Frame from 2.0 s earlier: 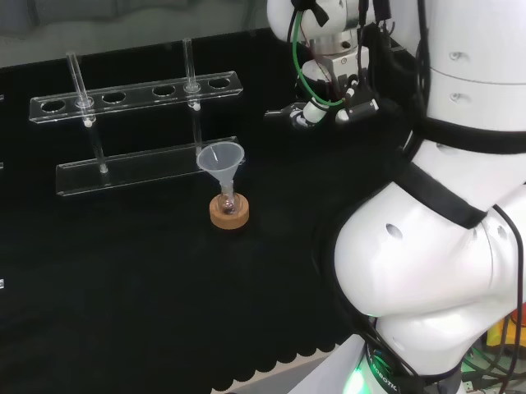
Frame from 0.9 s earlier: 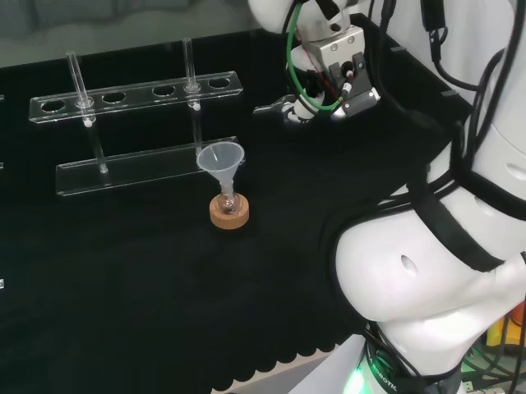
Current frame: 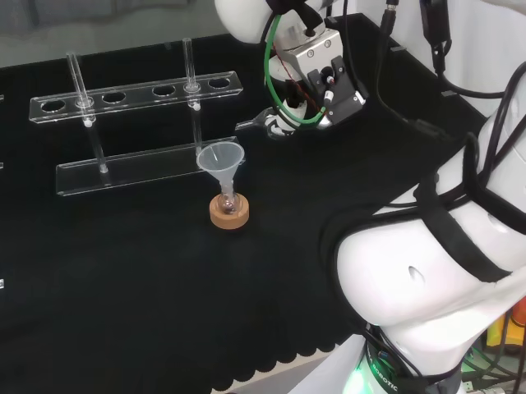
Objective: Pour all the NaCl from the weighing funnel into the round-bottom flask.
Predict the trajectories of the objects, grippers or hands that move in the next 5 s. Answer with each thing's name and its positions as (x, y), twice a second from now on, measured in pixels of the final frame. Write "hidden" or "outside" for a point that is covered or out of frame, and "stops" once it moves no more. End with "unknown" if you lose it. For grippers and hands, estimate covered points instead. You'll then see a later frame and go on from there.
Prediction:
glass weighing funnel: (265, 120) (262, 123) stops

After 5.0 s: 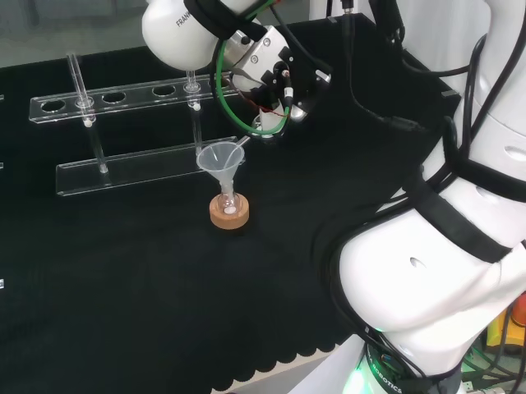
glass weighing funnel: (259, 126) (258, 126) (256, 126) (254, 126) (253, 127) (252, 126) (250, 121) (256, 130) (248, 128) hidden hidden
robot's hand: (274, 126) (273, 125) (272, 125) (270, 123) (268, 124) (262, 121) (264, 111) (275, 120) (264, 121) (265, 118) (262, 117)

